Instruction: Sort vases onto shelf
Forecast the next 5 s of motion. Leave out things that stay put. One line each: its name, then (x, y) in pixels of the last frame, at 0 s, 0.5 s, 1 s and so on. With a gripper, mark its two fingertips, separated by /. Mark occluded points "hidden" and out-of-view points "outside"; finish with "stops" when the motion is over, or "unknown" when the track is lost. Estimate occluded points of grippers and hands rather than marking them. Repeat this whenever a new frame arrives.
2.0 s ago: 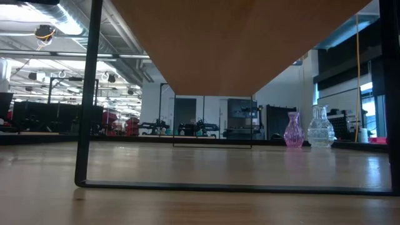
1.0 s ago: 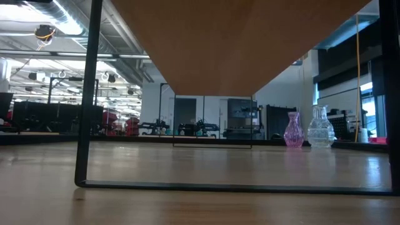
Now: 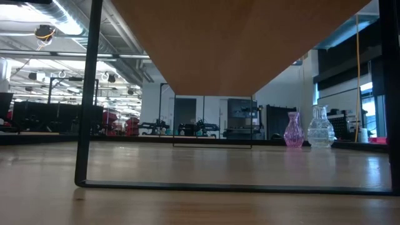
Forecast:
clear glass vase: (321, 128) (321, 128) (321, 128) (321, 128) (321, 128) (321, 128) (321, 128) (322, 128) (329, 128) (337, 126) (335, 117)
right gripper: outside outside outside outside (320, 77)/(338, 76) (318, 95)/(335, 95) (320, 108)/(331, 108) (323, 110)/(332, 110) (325, 107)/(332, 108) (325, 102)/(331, 104) (326, 94)/(331, 97)

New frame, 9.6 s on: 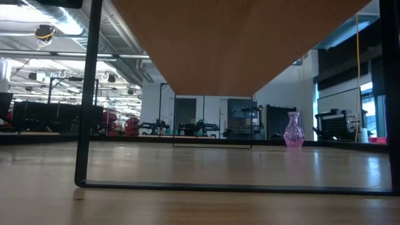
red ribbed glass vase: hidden hidden hidden hidden hidden hidden hidden (399, 121) (377, 120) (377, 120) (383, 115)

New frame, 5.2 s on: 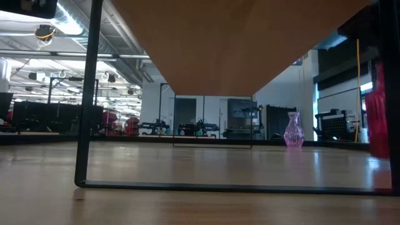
red ribbed glass vase: (386, 113) hidden hidden hidden (146, 33) (146, 33) hidden hidden hidden hidden hidden
left gripper: outside outside outside outside outside (88, 54)/(101, 39) (115, 50)/(125, 36) (128, 45)/(137, 30) (133, 43)/(142, 28) (137, 41)/(146, 27) (137, 41)/(146, 27)

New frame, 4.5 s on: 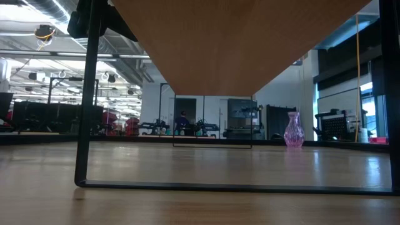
left gripper: (137, 41)/(146, 27) (137, 41)/(146, 27) (137, 41)/(146, 27) (136, 42)/(146, 27) (134, 45)/(143, 30) (109, 40)/(120, 24) (93, 32)/(105, 16) (92, 33)/(103, 18) (91, 32)/(101, 17) (88, 29)/(98, 13) (86, 25)/(94, 10)
right gripper: outside outside outside outside outside outside (374, 81)/(394, 81) outside outside outside (383, 96)/(391, 98)

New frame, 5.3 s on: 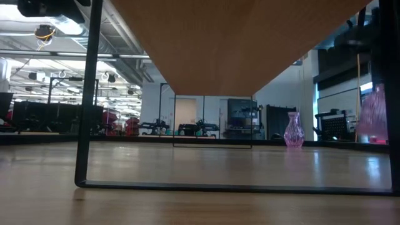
pink wide-based glass vase: (377, 111) (326, 39) hidden hidden hidden hidden hidden hidden hidden hidden hidden
left gripper: (83, 23)/(93, 7) (92, 29)/(102, 14) (106, 31)/(116, 16) (108, 31)/(118, 16) (109, 31)/(119, 17) (110, 31)/(120, 17) (110, 32)/(121, 18) (111, 33)/(122, 19) (112, 33)/(123, 19) stops

